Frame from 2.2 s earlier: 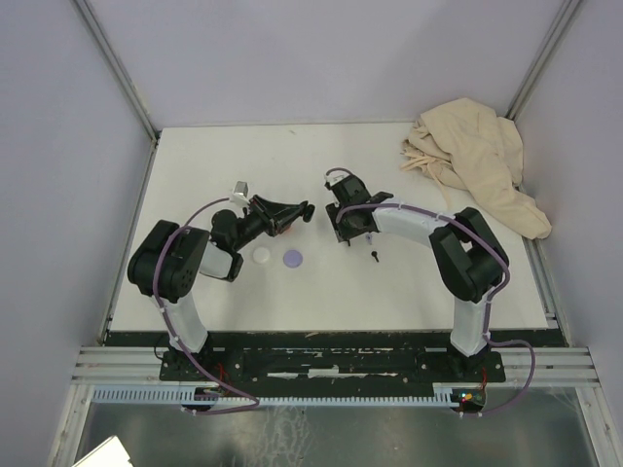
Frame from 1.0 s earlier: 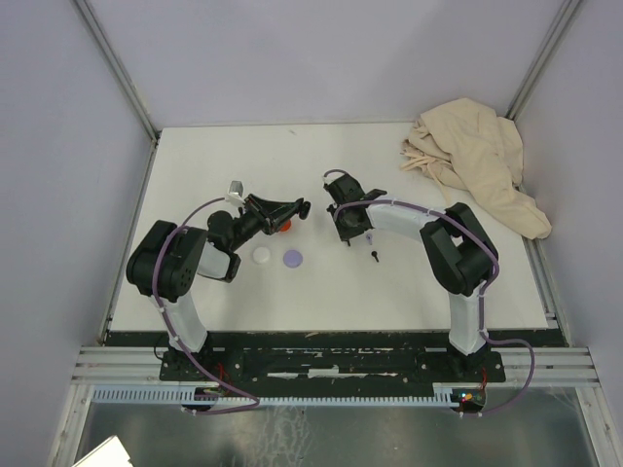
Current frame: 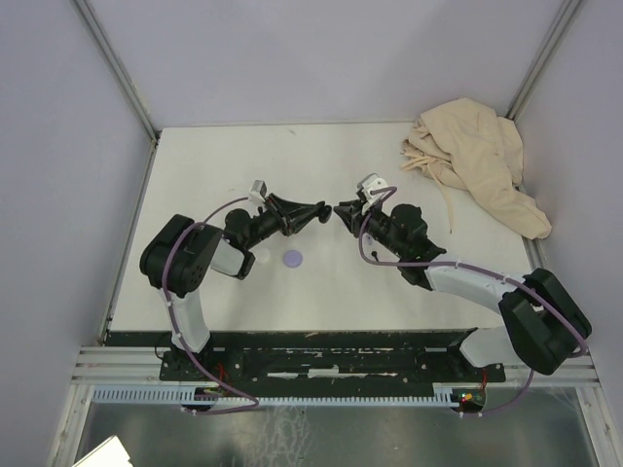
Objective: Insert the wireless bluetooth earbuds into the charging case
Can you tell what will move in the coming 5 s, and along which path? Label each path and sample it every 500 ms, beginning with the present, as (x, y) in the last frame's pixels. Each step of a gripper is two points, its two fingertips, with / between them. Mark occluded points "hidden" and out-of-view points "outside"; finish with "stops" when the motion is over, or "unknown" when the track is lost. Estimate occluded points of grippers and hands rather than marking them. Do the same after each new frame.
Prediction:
robot's right gripper: (334, 207)/(337, 204) (327, 205)/(330, 202) (325, 211)/(328, 208) (325, 212)/(328, 209) (322, 220)/(332, 207) (348, 187)/(370, 177) (363, 240)/(382, 233) (363, 251)/(380, 245) (367, 253)/(380, 249) (370, 253)/(379, 250) (372, 252)/(376, 251)

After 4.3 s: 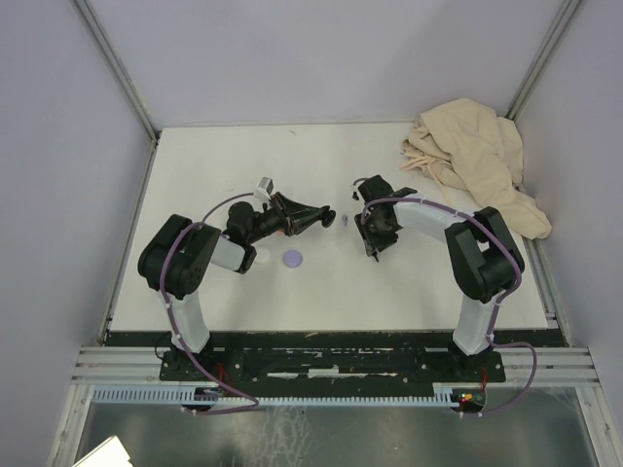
black charging case: (328, 218) (328, 218) (328, 218) (331, 221) (340, 225) (345, 225) (346, 224) (346, 223) (346, 222) (345, 220) hidden
black earbud: (375, 256) (375, 251) (375, 247) (376, 234) (350, 210) hidden hidden hidden hidden hidden hidden
robot's left gripper: (322, 214)/(322, 211) (322, 214)/(322, 211) (322, 214)/(322, 211) (324, 217)/(324, 214) (335, 221)/(335, 218) (340, 222)/(340, 219) (340, 221)/(340, 218) (341, 220)/(341, 217) (341, 218)/(341, 215) (341, 217)/(341, 214) (336, 206)/(335, 202)
robot's right gripper: (369, 253)/(379, 250) (372, 252)/(376, 251) (373, 246)/(376, 245) (373, 219)/(376, 217) (356, 209)/(360, 207) (347, 209)/(350, 206) (346, 212)/(349, 209) (345, 214)/(349, 212) (346, 215)/(349, 213) (342, 219)/(357, 209) (355, 212)/(375, 202)

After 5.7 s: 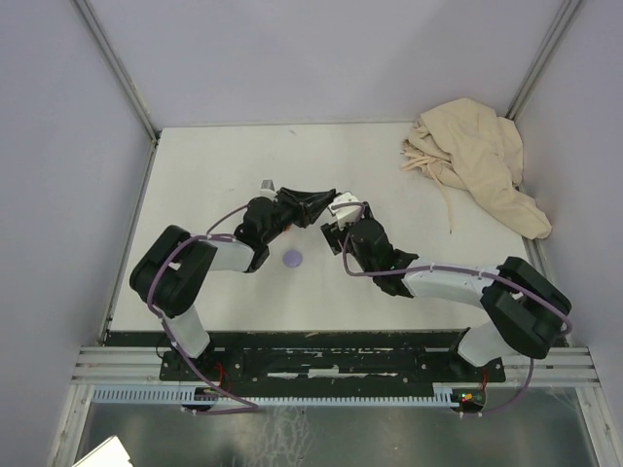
black charging case: hidden hidden hidden hidden hidden (330, 200) (320, 217) (311, 228) (311, 230) stops
robot's left gripper: (330, 198)/(329, 193) (329, 205)/(328, 200) (329, 206)/(328, 202) (329, 208)/(329, 203) (331, 210)/(330, 205) (324, 202)/(324, 198) (313, 216)/(315, 213) (304, 226)/(307, 223) (303, 229)/(307, 226) (305, 231)/(308, 228) (303, 235)/(309, 230)
robot's right gripper: (330, 229)/(354, 215) (326, 215)/(350, 202) (331, 210)/(356, 198) (335, 210)/(359, 197) (341, 212)/(365, 197) (377, 200)/(408, 194) (372, 214)/(401, 205) (370, 215)/(399, 206) (368, 217)/(397, 208) (367, 216)/(396, 207) (362, 217)/(390, 207)

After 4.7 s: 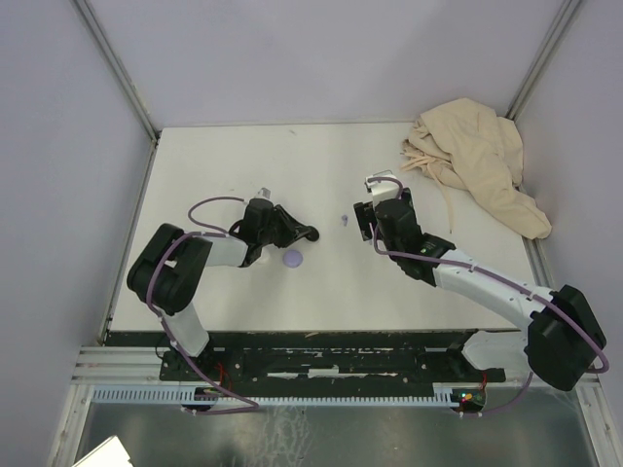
purple charging case: (292, 258) (292, 258) (292, 258) (292, 258) (292, 258) hidden hidden (325, 238) (326, 240) stops
robot's left gripper: (305, 233)/(308, 230) (300, 239)/(309, 232) (276, 212)/(286, 203) (254, 234)/(263, 222) (251, 232)/(259, 221) (252, 231)/(260, 220) (286, 224)/(292, 217) (313, 228)/(318, 225) (319, 234)/(324, 231) (322, 239)/(326, 237) (324, 241)/(327, 239)
robot's right gripper: (366, 217)/(395, 208) (355, 220)/(383, 209) (315, 243)/(337, 228) (287, 265)/(305, 248) (287, 267)/(302, 251) (290, 264)/(302, 253) (314, 238)/(324, 224) (323, 250)/(332, 235) stops

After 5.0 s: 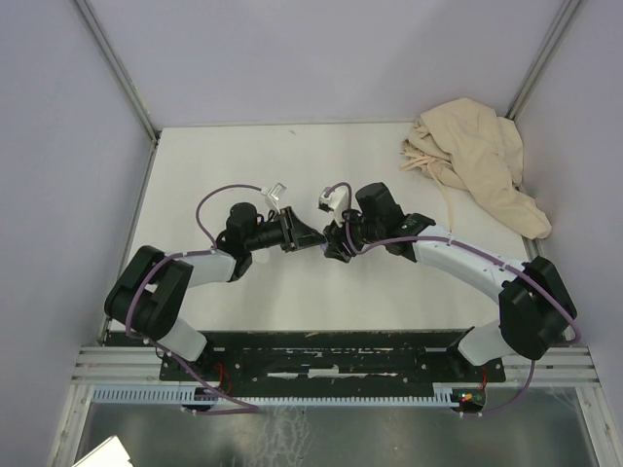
purple charging case: (328, 242) (329, 243) (329, 243) (332, 242) (334, 241) (334, 235) (334, 229) (329, 222) (316, 213) (306, 216) (302, 217)
robot's left gripper: (324, 241)/(327, 239) (326, 242)/(329, 240) (327, 242)/(329, 241) (329, 239)/(331, 238) (329, 238)/(332, 237) (330, 231)/(332, 230) (332, 225)/(334, 224) (330, 221)/(331, 219) (311, 212)/(312, 209) (300, 216)/(301, 213) (296, 215)/(297, 212)
robot's right gripper: (326, 253)/(334, 239) (326, 253)/(334, 239) (327, 252)/(335, 238) (333, 240)/(350, 221) (342, 225)/(364, 209) (338, 235)/(358, 220) (337, 238)/(357, 224) (337, 233)/(359, 220) (341, 226)/(363, 216) (337, 221)/(353, 216) (337, 217)/(351, 213)

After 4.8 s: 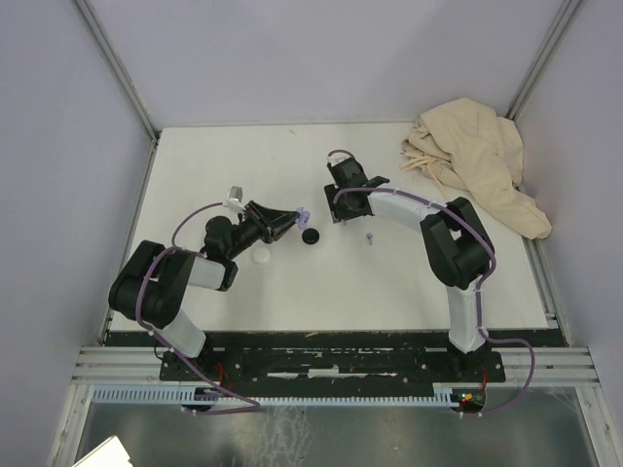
purple charging case: (303, 217) (302, 216) (301, 216) (300, 215) (302, 214) (317, 212) (328, 218) (332, 218) stops
purple earbud: (345, 220) (345, 220) (345, 220) (345, 220) hidden (343, 209) (338, 205) (336, 213) stops
robot's left gripper: (297, 216)/(298, 213) (296, 215)/(296, 212) (295, 215)/(295, 211) (295, 214)/(295, 211) (297, 215)/(297, 211) (312, 209)/(312, 205) (325, 216)/(325, 212) (330, 215)/(330, 211) stops
robot's right gripper: (336, 218)/(351, 213) (339, 218)/(352, 215) (342, 217)/(349, 215) (345, 217)/(348, 216) (347, 208)/(350, 207) (343, 213)/(345, 211) (336, 207)/(338, 203) (331, 218)/(333, 214) stops

